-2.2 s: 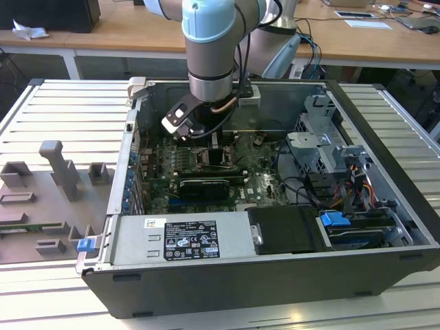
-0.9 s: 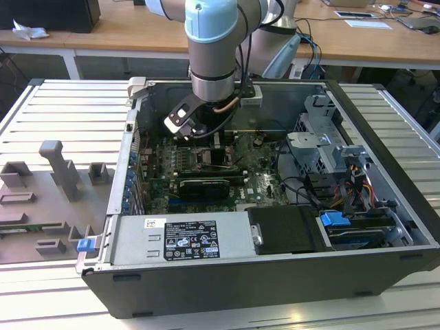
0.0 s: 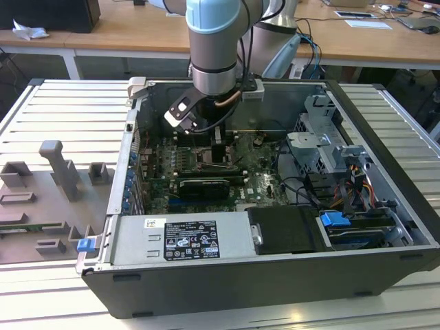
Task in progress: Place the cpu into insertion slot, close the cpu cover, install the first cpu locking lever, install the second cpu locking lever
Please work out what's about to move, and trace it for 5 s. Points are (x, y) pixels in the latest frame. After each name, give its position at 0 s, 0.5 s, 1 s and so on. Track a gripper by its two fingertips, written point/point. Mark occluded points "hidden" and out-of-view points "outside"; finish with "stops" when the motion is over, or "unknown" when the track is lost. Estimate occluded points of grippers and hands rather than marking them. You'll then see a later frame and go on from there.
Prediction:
gripper: (218, 163)/(216, 148) (218, 159)/(217, 151) (217, 154)/(217, 154) (217, 153)/(217, 152) (217, 151)/(217, 151) (218, 151)/(218, 151) (218, 150)/(218, 150) (218, 150)/(218, 150) (218, 149)/(218, 148) stops

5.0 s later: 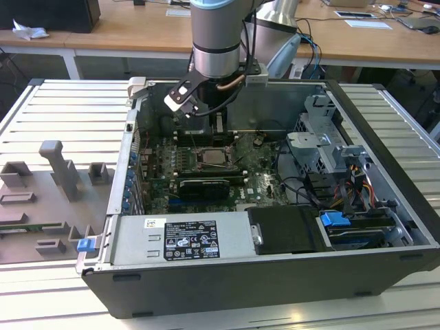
gripper: (218, 146)/(218, 146) (218, 145)/(218, 145) (218, 144)/(218, 144) (218, 143)/(218, 142) (218, 141)/(218, 141) (220, 141)/(220, 140) (221, 138)/(221, 138) (222, 134)/(222, 134) (223, 133)/(223, 133) (223, 129)/(223, 129) (225, 126)/(225, 126)

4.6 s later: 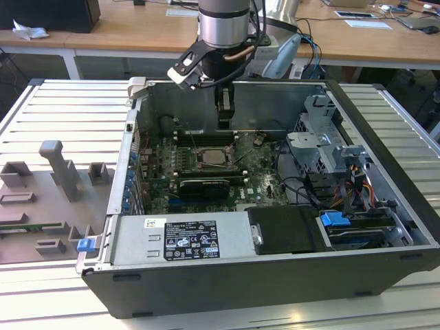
gripper: (224, 128)/(224, 128) (226, 126)/(226, 126) (231, 126)/(231, 126) (233, 126)/(233, 126) (235, 126)/(235, 126) (238, 126)/(238, 126) (240, 126)/(240, 125) (242, 126)/(242, 125) (243, 126)/(243, 125) stops

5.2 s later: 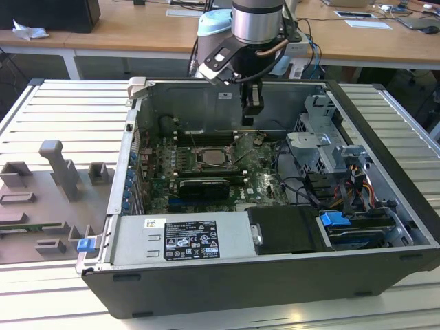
gripper: (247, 125)/(247, 125) (249, 125)/(249, 125) (251, 125)/(250, 125) (253, 125)/(253, 125) (255, 125)/(255, 125) (258, 125)/(258, 125) (260, 125)/(260, 125) (261, 126)/(261, 126) (261, 130)/(260, 130) (260, 134)/(260, 133) (260, 137)/(260, 137)

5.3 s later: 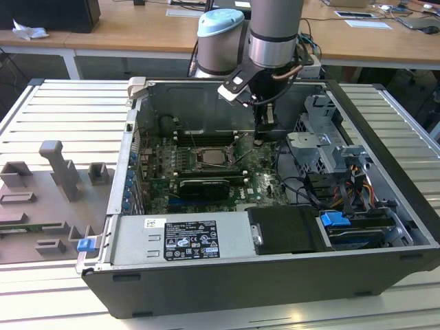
metal cpu cover: (239, 149) (239, 149) (238, 149) (235, 148) (233, 147) (231, 147) (228, 147) (220, 153) (214, 157) stops
gripper: (260, 139)/(260, 139) (260, 142)/(260, 142) (259, 143)/(259, 143) (253, 143)/(253, 143) (246, 143)/(246, 143) (243, 143)/(243, 143) (237, 144)/(237, 144) (232, 145)/(232, 144) (226, 148)/(226, 148) (224, 149)/(224, 149) (223, 150)/(223, 149)

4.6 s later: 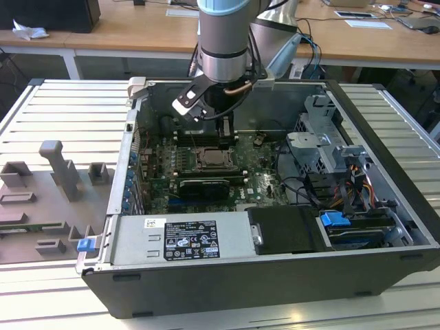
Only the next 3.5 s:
gripper: (224, 149)/(224, 149) (223, 150)/(223, 150) (220, 150)/(220, 150) (216, 150)/(216, 150) (214, 150)/(214, 150) (214, 149)/(214, 148) (215, 139)/(215, 139) (214, 138)/(214, 138)

